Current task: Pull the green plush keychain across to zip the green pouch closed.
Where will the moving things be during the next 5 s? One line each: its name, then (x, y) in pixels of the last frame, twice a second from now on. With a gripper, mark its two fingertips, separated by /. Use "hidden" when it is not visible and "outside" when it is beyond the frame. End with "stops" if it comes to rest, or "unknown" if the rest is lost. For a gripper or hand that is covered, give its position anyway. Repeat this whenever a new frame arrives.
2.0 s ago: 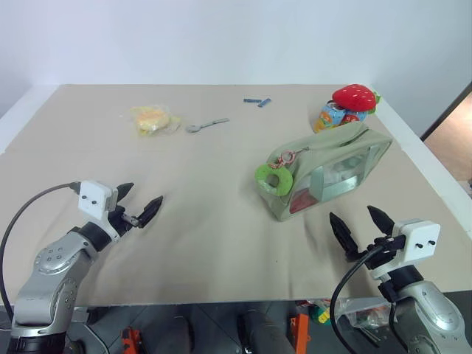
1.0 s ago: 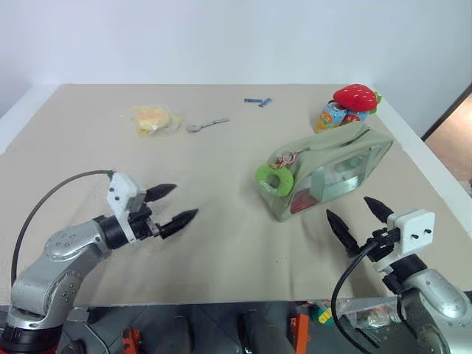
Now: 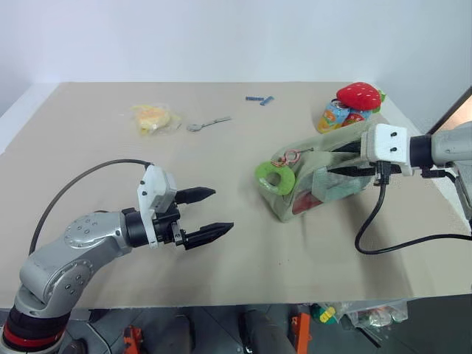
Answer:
green pouch with clear window: (323, 171) (288, 167) (253, 170) (254, 170) (251, 169) (251, 170) (251, 169) (251, 168) (249, 169) (248, 172) (247, 174)
green plush ring keychain: (275, 177) (235, 152) (187, 166) (188, 166) (185, 164) (184, 164) (184, 164) (184, 163) (183, 163) (182, 160) (181, 158)
left gripper: (216, 192)/(234, 224) (209, 191)/(228, 222) (205, 192)/(223, 223) (209, 189)/(226, 221) (210, 186)/(227, 220) (211, 185)/(228, 220) (213, 186)/(230, 221) (214, 188)/(231, 223) (203, 184)/(221, 215) (174, 169)/(195, 191) (145, 155)/(169, 168)
right gripper: (327, 170)/(331, 151) (292, 157)/(305, 144) (245, 170)/(246, 148) (294, 142)/(311, 111) (291, 153)/(302, 134) (295, 155)/(302, 147) (297, 158)/(303, 149) (302, 158)/(307, 152) (303, 159)/(308, 155) (303, 165)/(308, 161) (303, 172)/(308, 168)

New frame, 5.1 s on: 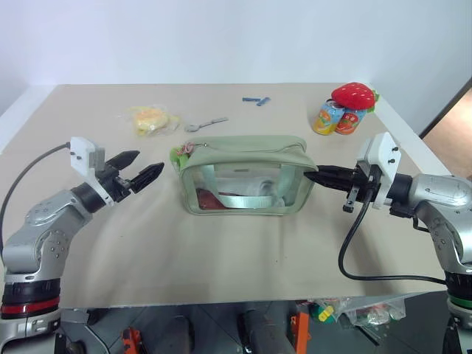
green pouch with clear window: (246, 175) (247, 175) (247, 176) (249, 176) (249, 177) (249, 177) (249, 177) (253, 177) (262, 176) stops
green plush ring keychain: (181, 157) (183, 156) (180, 148) (198, 123) (225, 129) (228, 139) (226, 138) (229, 134) (239, 135) (243, 136) (242, 143)
left gripper: (139, 152)/(164, 163) (168, 162)/(180, 167) (178, 151)/(181, 153) (194, 118)/(196, 121) (217, 118)/(223, 124) (207, 139)/(218, 152) (185, 159)/(200, 181) (198, 170)/(200, 172) (205, 170)/(207, 173) stops
right gripper: (303, 173)/(308, 169) (304, 175)/(309, 171) (304, 176)/(309, 171) (305, 177)/(310, 173) (305, 177)/(310, 173) (305, 177)/(310, 173) (305, 176)/(310, 172) (291, 180)/(304, 158) (236, 131)/(253, 94) (226, 150)/(239, 115) (232, 143)/(239, 128)

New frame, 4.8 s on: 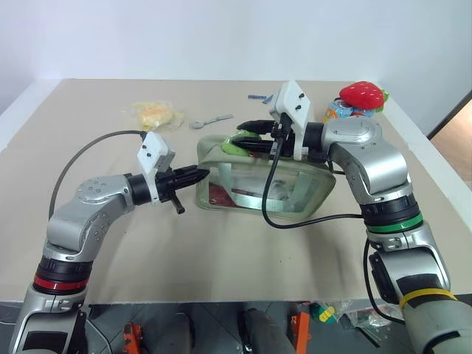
green pouch with clear window: (263, 177) (264, 178) (264, 176) (265, 174) (268, 166) (270, 164) (265, 162) (261, 159) (260, 159) (260, 160) (257, 161)
green plush ring keychain: (241, 142) (243, 145) (246, 143) (249, 132) (267, 105) (282, 93) (311, 113) (339, 133) (326, 172) (329, 165) (314, 177)
left gripper: (208, 170)/(210, 172) (209, 170)/(211, 172) (209, 170)/(211, 172) (209, 167)/(212, 170) (212, 155)/(215, 157) (216, 152)/(218, 154) (212, 151)/(214, 153) (207, 150)/(209, 153) (208, 150)/(210, 152) (203, 149)/(214, 153) (193, 142)/(215, 157)
right gripper: (230, 142)/(237, 127) (236, 146)/(241, 131) (238, 145)/(247, 124) (247, 123)/(254, 116) (265, 97)/(274, 88) (282, 83)/(291, 74) (312, 107)/(319, 100) (343, 131)/(347, 127) (323, 169)/(327, 166) (323, 165)/(329, 154) (318, 156)/(343, 133)

